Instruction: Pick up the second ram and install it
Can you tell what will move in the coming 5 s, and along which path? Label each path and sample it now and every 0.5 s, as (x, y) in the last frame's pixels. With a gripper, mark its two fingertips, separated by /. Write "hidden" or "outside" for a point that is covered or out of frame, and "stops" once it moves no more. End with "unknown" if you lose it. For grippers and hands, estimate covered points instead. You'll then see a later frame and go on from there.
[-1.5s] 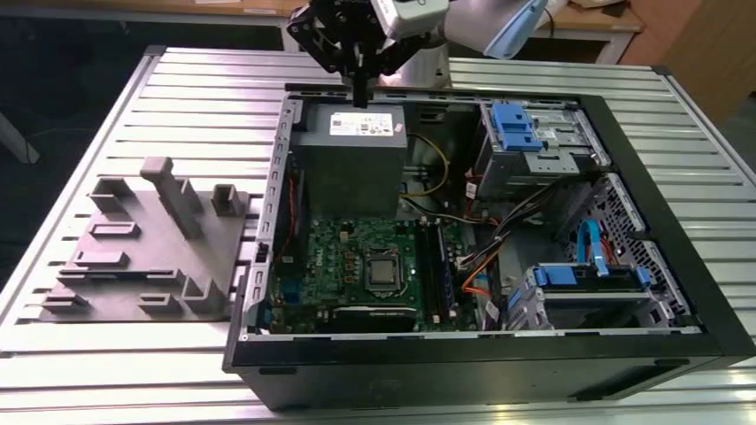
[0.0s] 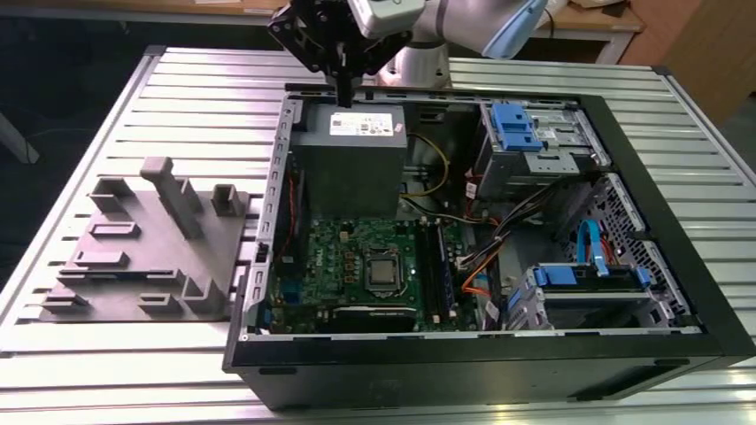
gripper: (345, 110)/(345, 110) (338, 110)/(338, 110) (331, 110)/(331, 110) (322, 110)/(322, 110) (314, 110)/(314, 110) (307, 110)/(307, 110) (299, 110)/(299, 110) (290, 111)/(290, 111) (280, 111)/(280, 111) (269, 111)/(269, 111) (256, 111)/(256, 111)

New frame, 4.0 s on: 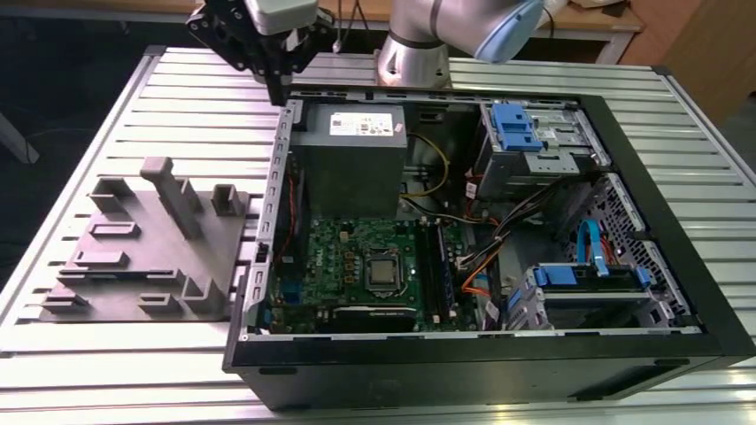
gripper: (280, 111)/(280, 111) (269, 111)/(269, 111) (256, 111)/(256, 111) (245, 111)/(245, 111) (234, 111)/(234, 111) (225, 111)/(225, 111) (216, 112)/(216, 112) (207, 112)/(207, 112) (199, 113)/(199, 113) (191, 115)/(191, 115) (185, 118)/(185, 118)

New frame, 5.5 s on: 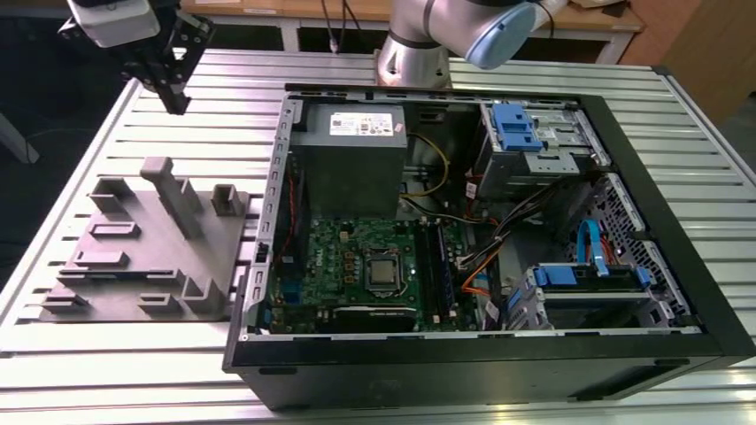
gripper: (179, 122)/(179, 122) (174, 128)/(174, 128) (170, 135)/(170, 135) (164, 142)/(164, 142) (157, 149)/(157, 149) (149, 154)/(149, 154) (140, 159)/(140, 159) (133, 163)/(133, 163) (127, 168)/(127, 168) (122, 174)/(122, 174) (118, 180)/(118, 180)

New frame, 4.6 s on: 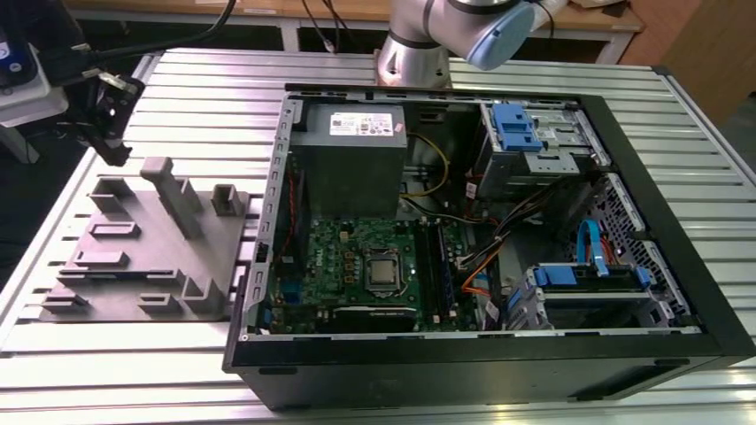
gripper: (121, 175)/(121, 175) (118, 182)/(118, 182) (115, 189)/(115, 189) (112, 196)/(112, 196) (109, 202)/(109, 202) (105, 208)/(105, 208) (102, 214)/(102, 214) (101, 219)/(101, 219) (99, 225)/(99, 225) (97, 231)/(97, 231) (94, 234)/(94, 234)

